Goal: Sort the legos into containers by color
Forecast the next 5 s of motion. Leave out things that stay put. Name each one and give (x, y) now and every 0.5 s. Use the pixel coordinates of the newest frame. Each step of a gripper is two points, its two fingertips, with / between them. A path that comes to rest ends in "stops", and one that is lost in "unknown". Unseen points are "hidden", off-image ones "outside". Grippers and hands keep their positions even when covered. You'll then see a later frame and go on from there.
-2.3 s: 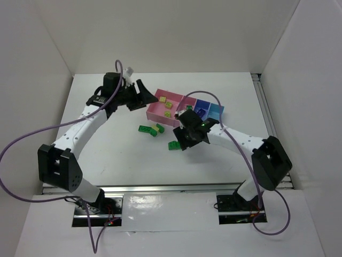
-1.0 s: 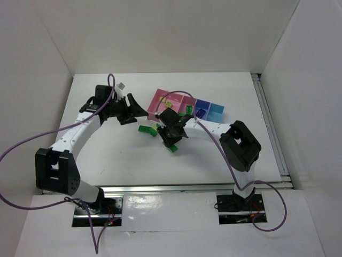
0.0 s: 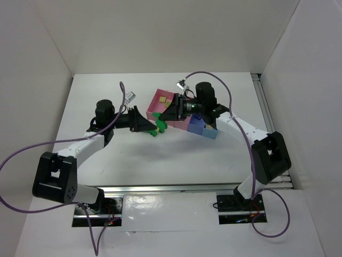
green lego brick: (158, 116) (157, 115) (156, 115) (158, 111) (170, 109) (181, 115) (181, 116) (181, 116) (181, 116) hidden hidden
green lego brick: (161, 124) (159, 123) (158, 122) (158, 122) (158, 117) (159, 105) (175, 105) (185, 105) stops
robot's left gripper: (154, 128)/(156, 127) (157, 125)/(158, 124) (158, 122)/(158, 122) (158, 124)/(158, 124) (156, 112)/(157, 111) (154, 105)/(157, 103) (167, 104)/(170, 103) (179, 100)/(190, 98) (154, 100)/(166, 98) (114, 133)/(125, 126) (103, 130)/(113, 121)
robot's right gripper: (159, 117)/(162, 118) (158, 115)/(159, 116) (155, 118)/(157, 119) (159, 112)/(161, 113) (174, 103)/(179, 105) (184, 111)/(190, 112) (188, 108)/(199, 111) (218, 98)/(230, 103) (182, 111)/(195, 110) (144, 132)/(155, 126) (139, 133)/(148, 126)

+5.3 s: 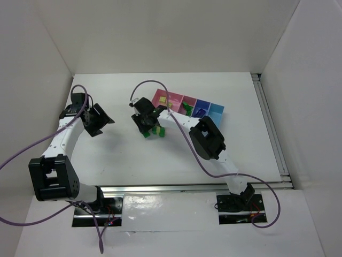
long green lego brick: (145, 132) (163, 122) (185, 110) hidden (183, 110) stops
robot's left gripper: (102, 131)/(112, 123) (107, 130)/(118, 122) (130, 131)/(143, 126) (133, 131)/(146, 127) (122, 128)/(135, 123) (123, 129)/(135, 123) (128, 132)/(141, 126) (135, 133)/(147, 127) (146, 136)/(155, 130) (152, 131)/(153, 130) (151, 130)/(151, 130)
robot's right gripper: (141, 132)/(145, 129) (145, 123)/(150, 121) (181, 103)/(186, 103) (178, 105)/(188, 105) (154, 130)/(166, 127) (158, 137)/(166, 135) (160, 135)/(165, 134) (165, 138)/(168, 138) (162, 135)/(166, 135) stops

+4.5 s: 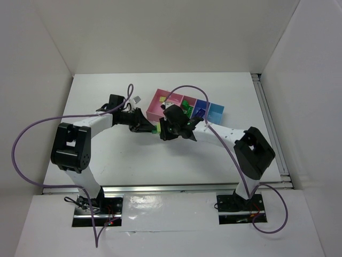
small green lego brick: (154, 130) (153, 129) (151, 127) (151, 126) (150, 125) (152, 122) (152, 118) (152, 118) (147, 120) (145, 120) (168, 112)
lime lego brick: (159, 128) (158, 127) (155, 125) (154, 125) (155, 123) (155, 120) (156, 116) (156, 115) (159, 106) stops
robot's left gripper: (152, 131)/(153, 130) (151, 130)/(151, 130) (148, 128)/(148, 128) (148, 128)/(148, 128) (147, 126)/(147, 126) (150, 123)/(150, 123) (151, 119)/(151, 119) (150, 119)/(150, 119) (145, 121)/(145, 121) (143, 122)/(143, 122) (168, 112)/(168, 112)
robot's right gripper: (161, 137)/(164, 136) (162, 136)/(165, 135) (164, 136)/(167, 135) (182, 110)/(186, 110) (179, 108)/(186, 108) (159, 115)/(167, 114) (154, 122)/(158, 122) (155, 120)/(157, 120) (157, 110)/(160, 111) (157, 102)/(168, 105) (194, 96)/(208, 100)

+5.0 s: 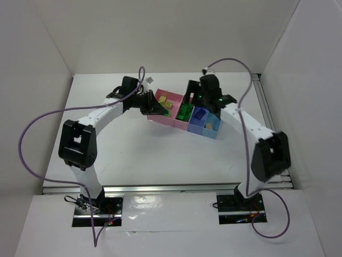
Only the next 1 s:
small green lego brick: (166, 112) (188, 107) (188, 108)
robot's left gripper: (163, 113)/(163, 113) (183, 108)/(187, 108) (183, 104)/(194, 102)
robot's right gripper: (185, 98)/(198, 101) (217, 106)/(233, 113) (223, 109)/(239, 118)

